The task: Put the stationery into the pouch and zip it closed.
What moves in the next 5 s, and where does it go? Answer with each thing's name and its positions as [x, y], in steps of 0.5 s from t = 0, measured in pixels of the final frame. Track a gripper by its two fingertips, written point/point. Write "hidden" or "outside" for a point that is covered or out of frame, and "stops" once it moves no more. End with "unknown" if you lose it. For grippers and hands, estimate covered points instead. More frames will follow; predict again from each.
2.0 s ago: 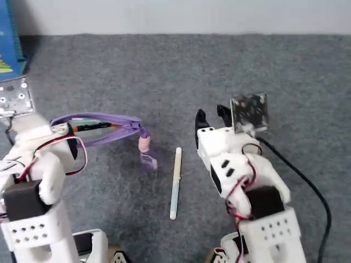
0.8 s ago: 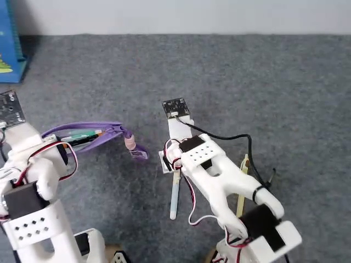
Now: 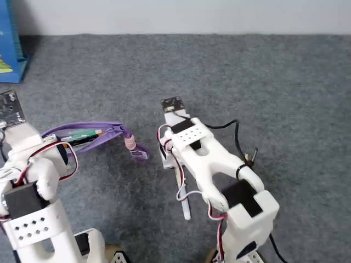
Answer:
purple mesh zipper pouch: [83, 139] [84, 139] [109, 136] [109, 136] [110, 136] [110, 135] [111, 136] [110, 136] [107, 136] stops
cream and pale blue pen: [181, 184] [176, 155] [165, 122] [136, 108] [119, 106] [118, 123] [112, 140] [111, 140] [108, 140] stops
orange and black pen: [81, 140] [83, 140] [108, 134] [108, 135] [109, 135] [108, 134] [107, 131] [106, 131] [103, 131] stops
green and white glue stick: [83, 134] [84, 134] [100, 130] [101, 130] [101, 131] [101, 132] [100, 137] [99, 137] [96, 138] stops
left gripper: [55, 142]/[60, 141] [56, 142]/[61, 141] [78, 138]/[84, 137] [80, 138]/[85, 137] [80, 138]/[86, 137] [81, 138]/[86, 137] [81, 138]/[86, 137] [80, 138]/[85, 137] [75, 138]/[81, 137] stops
right gripper: [174, 162]/[180, 160] [170, 139]/[177, 137] [158, 100]/[169, 98] [129, 90]/[144, 84] [110, 88]/[124, 81] [115, 107]/[130, 99] [143, 121]/[164, 106] [202, 130]/[224, 124] [232, 155]/[253, 153] [234, 165]/[253, 164] [239, 165]/[253, 165]

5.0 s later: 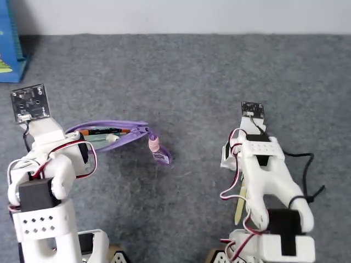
yellow patterned pen: [243, 190] [243, 190] [243, 189] [242, 180] [210, 140] [165, 102] [147, 96] [135, 98] [124, 100] [117, 118] [107, 135]
right gripper: [239, 165]/[253, 165] [240, 155]/[260, 155] [245, 167]/[252, 168] [243, 155]/[250, 156] [206, 121]/[216, 119] [158, 83]/[175, 78] [140, 79]/[155, 73] [130, 84]/[142, 78] [120, 88]/[128, 82] [112, 105]/[121, 99] [107, 117]/[127, 102]

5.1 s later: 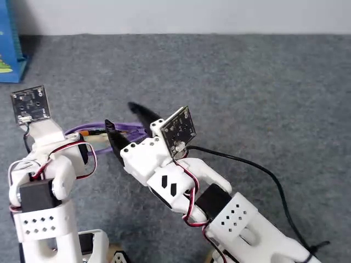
purple mesh zipper pouch: [106, 138] [106, 138] [106, 138] [106, 138] [106, 138] [106, 138] [106, 138] [106, 138] [106, 137] [108, 135] [139, 129]
yellow patterned pen: [105, 138] [103, 140] [103, 140] [103, 140] [103, 139] [103, 139] [104, 139] [104, 138] [104, 137] [106, 135] [139, 134]
left gripper: [75, 139]/[80, 138] [75, 139]/[80, 138] [75, 139]/[80, 138] [75, 139]/[80, 138] [75, 139]/[80, 138] [75, 139]/[80, 138] [75, 139]/[80, 138] [75, 139]/[80, 138] [73, 137]/[81, 136] [68, 128]/[85, 127] [106, 109]/[135, 115]
right gripper: [106, 119]/[129, 102] [130, 133]/[152, 118] [148, 142]/[167, 132] [149, 145]/[165, 136] [150, 149]/[164, 140] [151, 152]/[163, 145] [145, 149]/[157, 142] [142, 145]/[153, 139] [141, 145]/[153, 141] [148, 152]/[160, 147] [158, 161]/[172, 155]

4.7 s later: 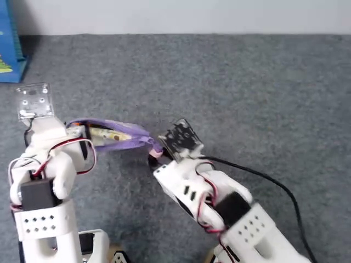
purple mesh zipper pouch: [109, 134] [159, 126] [181, 123] [226, 145] [228, 140] [226, 140] [225, 140] [226, 141] [224, 142] stops
yellow patterned pen: [106, 134] [161, 134] [183, 138] [216, 144] [231, 135] [230, 140] [227, 143] [225, 144] hidden hidden hidden
orange and black pen: [97, 127] hidden hidden hidden [199, 136] [197, 139] hidden hidden hidden hidden hidden
left gripper: [66, 124]/[86, 124] [133, 99]/[167, 108] [164, 94]/[198, 111] [199, 91]/[231, 119] [151, 78]/[186, 98] [140, 107]/[168, 128] [143, 136]/[171, 162] [163, 156]/[188, 184] [168, 154]/[193, 183] [178, 155]/[199, 180] [189, 158]/[206, 175]
right gripper: [150, 155]/[162, 149] [162, 165]/[178, 158] [163, 166]/[180, 160] [167, 169]/[185, 162] [173, 163]/[190, 158] [182, 162]/[199, 158] [184, 156]/[203, 154] [184, 153]/[204, 153] [186, 152]/[206, 154] [187, 153]/[207, 155] [188, 153]/[208, 156]

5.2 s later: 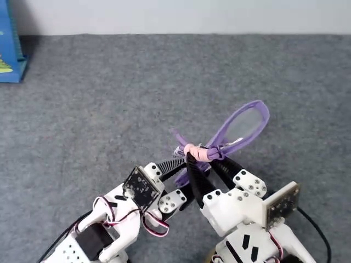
purple mesh zipper pouch: [223, 144] [222, 143] [220, 142] [219, 140] [221, 139] [223, 138] [224, 138] [220, 140] [212, 141] [210, 142] [209, 144]
cream and pale blue pen: [222, 148] [222, 148] [220, 148] hidden hidden hidden [228, 131] [222, 134] [215, 136] [216, 137] [216, 140]
left gripper: [192, 159]/[208, 173] [193, 158]/[206, 170] [194, 158]/[197, 162] [194, 156]/[199, 163] [196, 158]/[205, 171] [197, 160]/[210, 179] [197, 158]/[214, 182] [195, 158]/[212, 182] [187, 154]/[205, 170] [189, 150]/[196, 156] [190, 150]/[196, 155]
right gripper: [189, 152]/[208, 156] [189, 151]/[208, 155] [191, 145]/[210, 149] [200, 123]/[217, 127] [201, 121]/[218, 126] [203, 120]/[219, 125] [202, 122]/[218, 127] [191, 136]/[209, 140] [175, 148]/[194, 149] [182, 139]/[200, 143] [205, 112]/[220, 118]

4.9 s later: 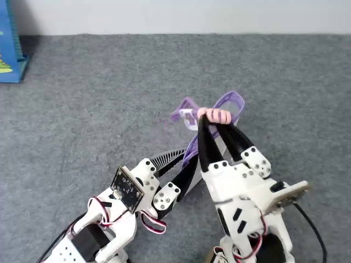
purple mesh zipper pouch: [210, 144] [209, 147] [216, 140] [230, 125] [243, 110] [248, 112] [258, 129] [263, 140] stops
cream and pale blue pen: [216, 140] hidden hidden hidden [233, 123] [239, 124] [256, 140] [267, 150] stops
yellow patterned pen: hidden hidden hidden hidden [223, 129] [228, 131] [245, 144] [256, 153] stops
orange and black pen: hidden hidden hidden hidden [229, 116] [233, 118] [243, 127] [248, 132] stops
green and white glue stick: hidden hidden hidden hidden [206, 134] [207, 134] [215, 136] [219, 136] stops
left gripper: [191, 149]/[197, 153] [185, 155]/[190, 159] [181, 157]/[186, 161] [179, 157]/[183, 160] [177, 157]/[180, 159] [145, 138]/[165, 143] [132, 131]/[159, 136] [127, 136]/[149, 140] [119, 145]/[134, 148] [111, 154]/[118, 155] [108, 160]/[112, 161]
right gripper: [203, 114]/[218, 120] [213, 105]/[226, 111] [226, 98]/[238, 103] [241, 91]/[253, 97] [256, 85]/[268, 90] [204, 121]/[225, 115] [193, 136]/[216, 126] [204, 144]/[224, 136] [213, 157]/[226, 151] [222, 170]/[229, 167] [223, 178]/[228, 177]

